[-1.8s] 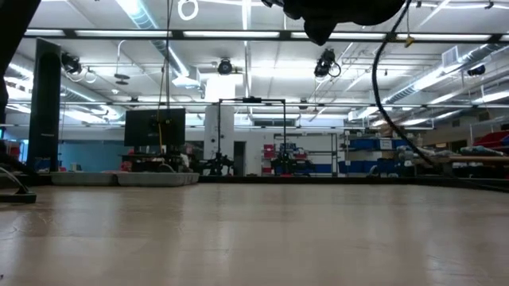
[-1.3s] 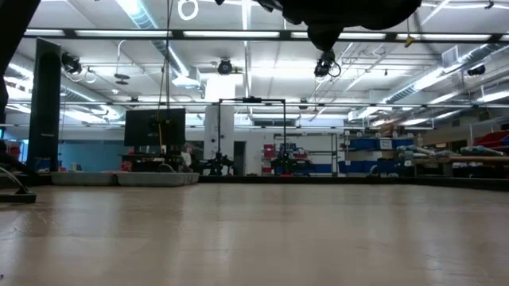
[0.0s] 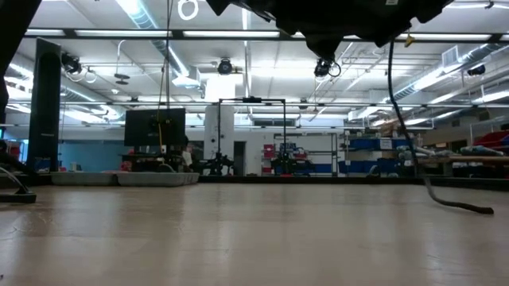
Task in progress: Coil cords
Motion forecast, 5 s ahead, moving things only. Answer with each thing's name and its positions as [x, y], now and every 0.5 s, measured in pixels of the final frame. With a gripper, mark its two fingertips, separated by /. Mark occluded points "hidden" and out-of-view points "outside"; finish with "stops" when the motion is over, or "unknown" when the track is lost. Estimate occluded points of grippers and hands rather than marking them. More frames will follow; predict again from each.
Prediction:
black cord: [402, 126] [418, 126] [436, 125] [455, 120] [457, 117] [456, 119] [457, 127] [470, 113] [476, 78] [470, 69] [408, 71]
robot's left gripper: [376, 21]/[376, 21] [377, 15]/[377, 15] [377, 15]/[377, 15] [381, 13]/[381, 13] [377, 32]/[377, 32] [384, 35]/[384, 35] [382, 40]/[382, 40] [382, 33]/[382, 33] [372, 13]/[372, 13] [339, 32]/[339, 32] [331, 8]/[331, 8]
robot's right gripper: [371, 21]/[364, 27] [376, 15]/[368, 24] [373, 8]/[366, 18] outside/[366, 0] [359, 14]/[359, 14] [356, 27]/[356, 27] [359, 48]/[359, 48] [374, 47]/[374, 47] [397, 25]/[397, 25] [404, 19]/[398, 27] [394, 45]/[388, 53]

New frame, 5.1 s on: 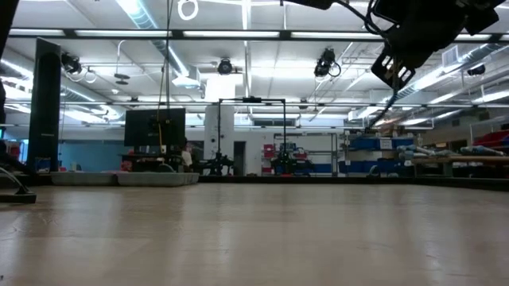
black cord: [395, 71] [378, 70] [361, 68] [349, 75] [292, 130] [296, 136] [307, 126] [314, 115] [322, 103] [335, 104] [385, 123]
robot's left gripper: [329, 5]/[329, 5] [327, 6]/[327, 6] [330, 0]/[330, 0] [330, 4]/[330, 4] [334, 35]/[334, 35] outside outside outside outside outside outside
robot's right gripper: [392, 45]/[386, 52] [392, 47]/[388, 53] [373, 38]/[370, 44] [362, 15]/[359, 20] [368, 17]/[365, 21] [354, 52]/[351, 55] [341, 63]/[335, 71] [316, 66]/[311, 71] [309, 59]/[307, 62] [309, 60]/[308, 60] [350, 83]/[349, 83]

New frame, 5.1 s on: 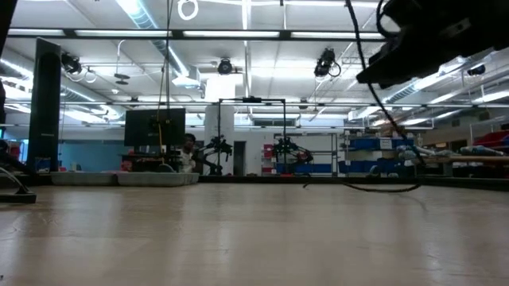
black cord: [395, 127] [453, 118] [455, 113] [416, 105] [367, 103] [331, 104] [339, 108] [356, 111] [340, 105] [324, 99] [333, 101]
robot's left gripper: outside [326, 47]/[326, 47] [317, 53]/[317, 53] [315, 56]/[315, 56] [327, 31]/[327, 31] [329, 28]/[329, 27] [335, 23]/[335, 23] [335, 17]/[335, 17] outside outside outside
robot's right gripper: [359, 78]/[359, 78] [394, 32]/[394, 32] [394, 13]/[394, 13] outside outside [307, 2]/[307, 2] [306, 25]/[306, 25] [330, 35]/[323, 42] [320, 45]/[315, 50] [311, 38]/[307, 44] [303, 59]/[303, 60]

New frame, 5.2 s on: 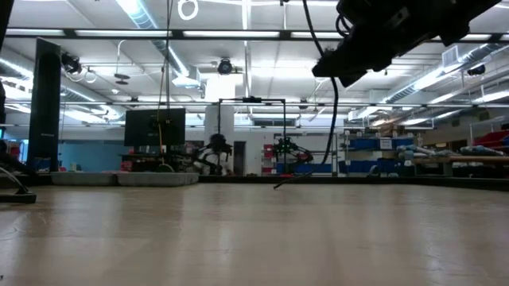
black cord: [336, 102] [375, 95] [406, 83] [375, 79] [385, 61] [382, 80] [372, 110] [362, 141] [366, 143] [383, 129] [402, 103]
robot's left gripper: outside outside [317, 15]/[317, 15] [328, 51]/[328, 51] [341, 40]/[341, 40] [344, 40]/[344, 40] [346, 33]/[346, 33] [352, 17]/[352, 17] [359, 6]/[359, 6] [365, 9]/[365, 9] [355, 37]/[355, 37]
robot's right gripper: [316, 71]/[315, 71] [357, 64]/[357, 64] [397, 19]/[396, 19] outside outside outside [361, 81]/[358, 83] [354, 100]/[351, 103] [351, 94]/[347, 97] [354, 107]/[354, 107] [399, 116]/[399, 116]

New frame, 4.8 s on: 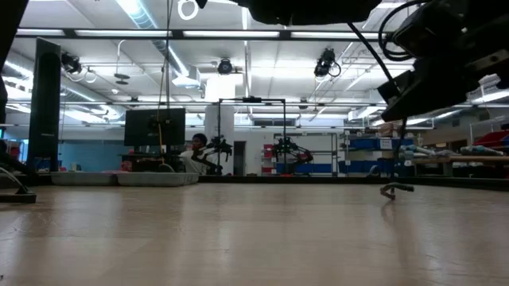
black cord: [402, 107] [402, 96] [370, 102] [354, 115] [368, 109] [382, 103] [367, 103] [379, 90] [406, 91] [395, 119] [371, 114]
robot's left gripper: [366, 15]/[366, 15] [332, 69]/[332, 69] [334, 54]/[334, 54] [347, 30]/[347, 30] [351, 29]/[351, 29] [355, 38]/[355, 38] [360, 36]/[360, 36] [354, 53]/[354, 53] [355, 51]/[355, 51] [354, 55]/[354, 55] [346, 64]/[346, 64]
robot's right gripper: [384, 118]/[383, 118] [402, 69]/[402, 69] outside outside outside outside outside/[327, 3] [334, 3]/[330, 11] [340, 14]/[339, 15] [328, 41]/[327, 41] [322, 54]/[322, 54]

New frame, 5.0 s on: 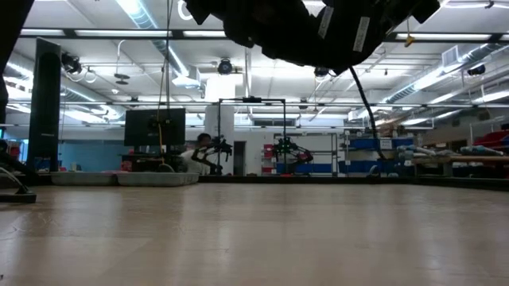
black cord: [371, 114] [380, 109] [407, 96] [424, 74] [437, 58] [437, 63] [437, 67] [412, 75] [370, 84] [356, 79] [355, 74]
robot's left gripper: [346, 64]/[346, 64] [346, 55]/[346, 55] [342, 50]/[342, 50] [347, 43]/[347, 43] [346, 38]/[346, 38] [352, 25]/[352, 25] [357, 17]/[357, 17] [358, 12]/[358, 12] [357, 7]/[357, 7] [359, 4]/[359, 4] [360, 3]/[360, 3]
robot's right gripper: [322, 54]/[322, 54] [315, 38]/[315, 38] [323, 33]/[323, 33] [332, 27]/[332, 28] [335, 8]/[335, 9] [339, 2]/[335, 16] [334, 15]/[332, 26] [354, 34]/[352, 44] [356, 46]/[354, 52] [359, 57]/[356, 62] [355, 63]/[351, 72]

